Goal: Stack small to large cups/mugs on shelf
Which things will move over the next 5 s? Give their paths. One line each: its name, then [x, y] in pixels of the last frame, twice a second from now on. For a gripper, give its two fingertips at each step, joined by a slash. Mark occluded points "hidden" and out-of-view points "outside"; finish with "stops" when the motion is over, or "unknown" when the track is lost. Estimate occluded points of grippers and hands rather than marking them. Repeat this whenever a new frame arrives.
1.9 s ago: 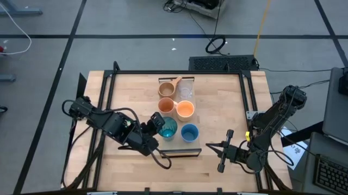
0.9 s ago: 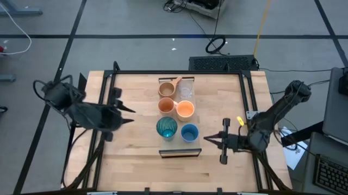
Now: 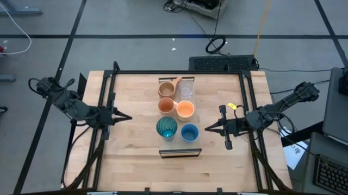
robot's left gripper: [133, 118]/[133, 118] [134, 117]/[134, 117] [134, 118]/[134, 118] [137, 119]/[137, 120] [139, 120]/[139, 120] [139, 120]/[139, 120] [139, 121]/[139, 122] [136, 119]/[136, 119] [135, 119]/[135, 120] [135, 121]/[135, 121] [136, 116]/[136, 116]
robot's right gripper: [205, 129]/[205, 129] [205, 125]/[205, 125] [205, 123]/[205, 123] [210, 124]/[210, 124] [211, 126]/[211, 126] [213, 127]/[213, 127] [215, 128]/[215, 128] [216, 127]/[216, 127] [219, 126]/[219, 126] stops

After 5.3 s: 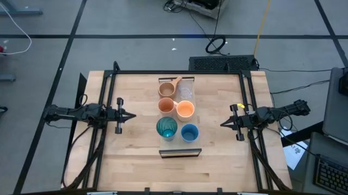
robot's right gripper: [220, 126]/[220, 126] [220, 126]/[220, 126] [218, 120]/[218, 120] [218, 116]/[218, 116] stops

